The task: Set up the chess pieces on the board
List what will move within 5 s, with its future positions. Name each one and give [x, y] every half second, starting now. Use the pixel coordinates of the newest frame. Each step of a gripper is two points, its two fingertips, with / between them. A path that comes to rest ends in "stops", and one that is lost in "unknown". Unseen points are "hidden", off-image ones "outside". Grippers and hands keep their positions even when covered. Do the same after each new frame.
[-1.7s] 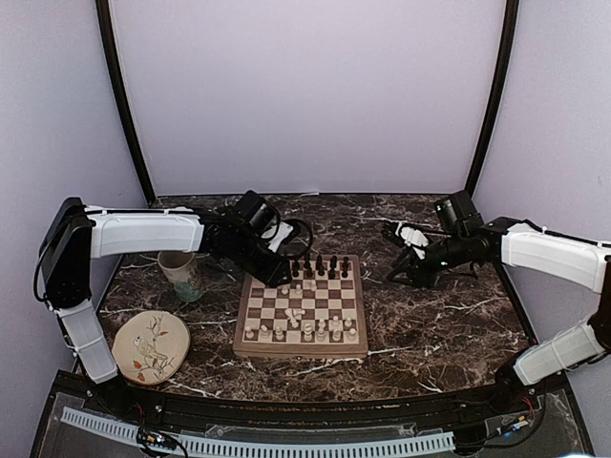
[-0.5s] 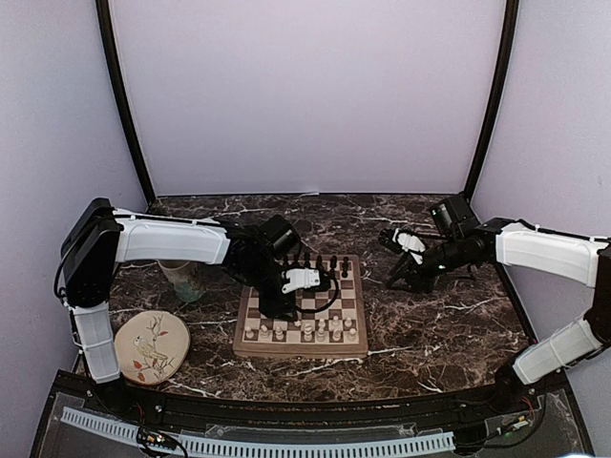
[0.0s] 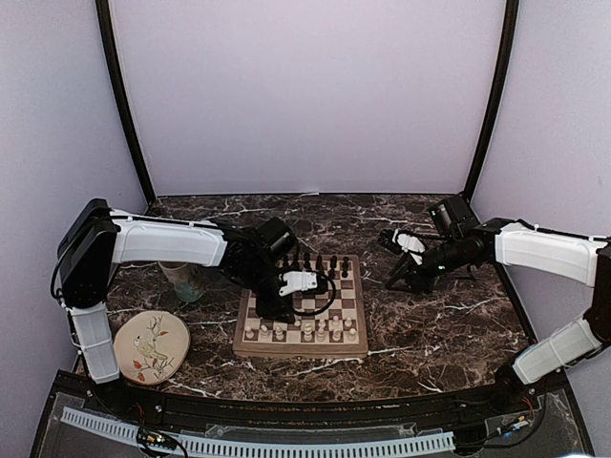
white chess queen: [292, 318] [292, 318] [291, 307] [290, 295] [292, 282] [302, 272] [302, 272] [302, 272] [297, 269] [295, 264] [297, 261]
robot's left gripper: [290, 306]/[291, 321] [287, 310]/[288, 323] [287, 310]/[288, 317] [289, 297]/[290, 305] [290, 283]/[293, 289] [293, 274]/[297, 278] [295, 273]/[300, 277] [295, 273]/[300, 276] [279, 276]/[291, 286] [297, 268]/[305, 278] [302, 269]/[305, 273]
robot's right gripper: [388, 286]/[391, 275] [387, 288]/[391, 277] [377, 272]/[380, 264] [341, 267]/[342, 264] [324, 274]/[326, 273] [316, 267]/[319, 267] [306, 265]/[309, 265] [306, 267]/[307, 267] [304, 263]/[305, 263] stops

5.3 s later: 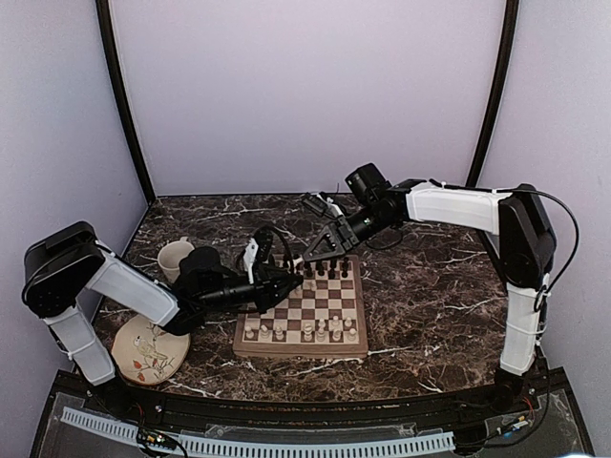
white chess queen: [299, 260] [294, 281] [290, 301] [286, 317] hidden hidden hidden hidden [293, 333] stops
robot's left gripper: [300, 276]/[302, 279] [273, 256]/[275, 258] [256, 230]/[259, 231] [243, 227]/[246, 228] [242, 227]/[244, 228] [242, 228]/[244, 229] [242, 229]/[244, 230] [244, 233]/[247, 234] [268, 266]/[269, 268] [281, 282]/[282, 282] [273, 283]/[277, 286]
robot's right gripper: [305, 258]/[306, 259] [315, 244]/[316, 242] [299, 281]/[299, 275] [290, 320]/[290, 315] [294, 333]/[293, 328] [296, 337]/[295, 331] [297, 338]/[296, 328] [298, 335]/[296, 321] [320, 259]/[320, 243] [305, 276]/[300, 257] [324, 288]/[322, 271]

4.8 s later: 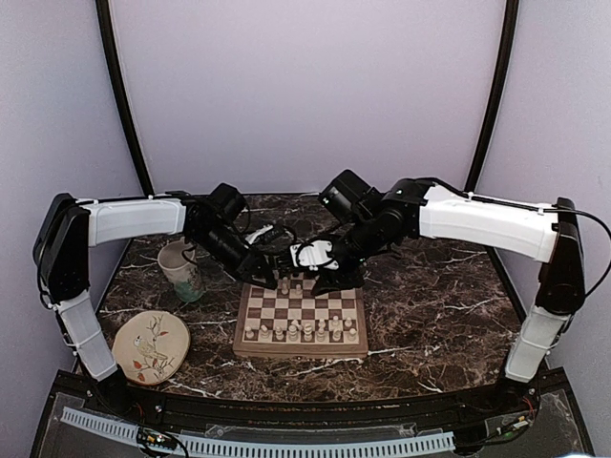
white chess pawn: [305, 324] [303, 322] [303, 322] [303, 322] [303, 322] [303, 322] [303, 322] [302, 321] [302, 316] [311, 271] [307, 249]
robot's left gripper: [273, 287]/[275, 287] [280, 266]/[284, 276] [302, 273]/[302, 289] [305, 293]/[302, 309] [307, 301]/[303, 317] [306, 311]/[302, 326] [304, 312]/[301, 323] [303, 312]/[299, 323] [299, 312]/[297, 319] [308, 269]/[310, 276] [307, 248]/[310, 254]
robot's right gripper: [314, 293]/[310, 276] [334, 281]/[334, 266] [359, 276]/[360, 264] [361, 275]/[361, 264] [360, 276]/[360, 266] [360, 276]/[360, 266] [360, 276]/[361, 266] [360, 277]/[360, 267] [359, 268]/[360, 259] [343, 231]/[347, 226] [324, 242]/[327, 244]

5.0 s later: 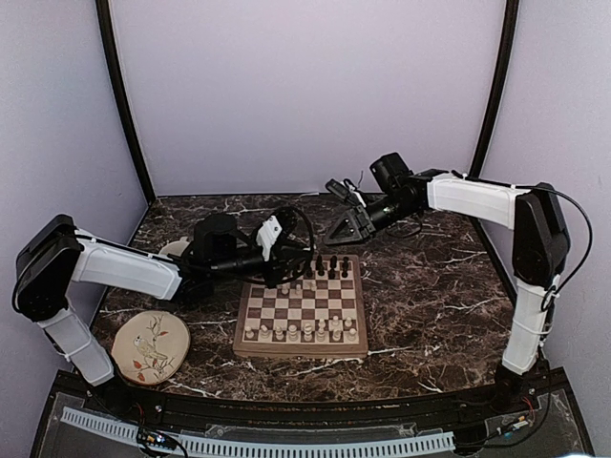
white chess pawn: [307, 249] [307, 248] [307, 246] [307, 246] [316, 250] [307, 276] [306, 297] [308, 316] [308, 323] stops
robot's left gripper: [307, 248]/[310, 254] [309, 248]/[312, 254] [308, 245]/[311, 250] [306, 241]/[313, 252] [271, 201]/[299, 232] [219, 174]/[252, 182] [220, 192]/[246, 200] stops
robot's right gripper: [324, 242]/[327, 244] [313, 240]/[315, 244] [311, 242]/[312, 245] [311, 244]/[311, 245] [320, 249]/[321, 248] [307, 273]/[308, 270] [308, 308]/[309, 304] [308, 317]/[308, 313] [309, 323]/[309, 319] [309, 325]/[309, 319] [304, 324]/[305, 317]

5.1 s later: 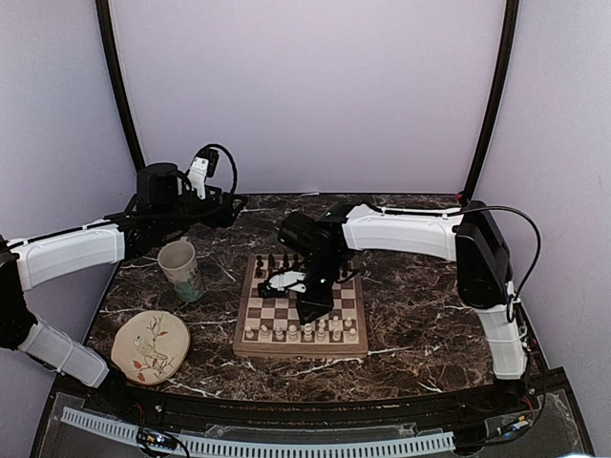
white chess pawn: hidden [313, 284] [313, 284] [313, 284] [311, 286] [301, 294] [291, 316] [294, 323] stops
robot's right gripper: [304, 324]/[304, 316] [313, 283]/[315, 275] [314, 282]/[317, 273] [312, 285]/[315, 278] [312, 286]/[313, 283] [298, 295]/[299, 291] [292, 317]/[293, 313] [294, 323]/[294, 318] [290, 315]/[291, 307] [303, 281]/[306, 273] [299, 290]/[302, 281]

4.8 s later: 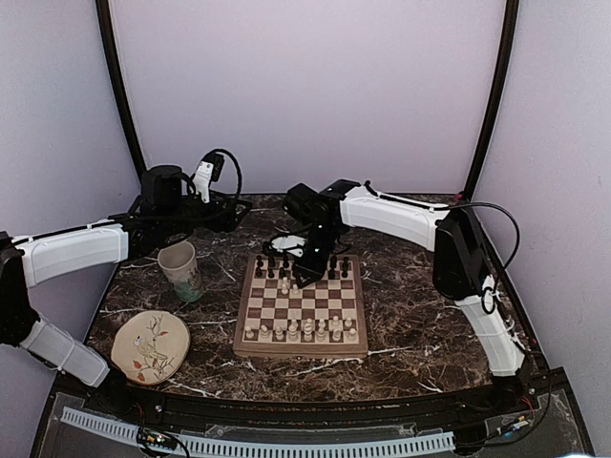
white chess pawn: [296, 288] [294, 289] [292, 289] [291, 289] [290, 291] [283, 307] [279, 320] stops
robot's left gripper: [228, 198]/[251, 205] [229, 199]/[251, 206] [230, 200]/[252, 207] [231, 201]/[253, 208] [231, 201]/[253, 208] [232, 202]/[254, 209] [232, 202]/[253, 209] [231, 202]/[253, 209] [232, 202]/[253, 209] [234, 200]/[252, 205] [258, 227]/[268, 230]
robot's right gripper: [301, 286]/[304, 277] [299, 291]/[302, 282] [296, 291]/[299, 282] [292, 290]/[295, 282] [291, 291]/[292, 287] [281, 303]/[282, 300] [277, 317]/[277, 314] [280, 324]/[280, 320] [280, 326]/[281, 319] [291, 300]/[292, 292] [369, 256]/[372, 249]

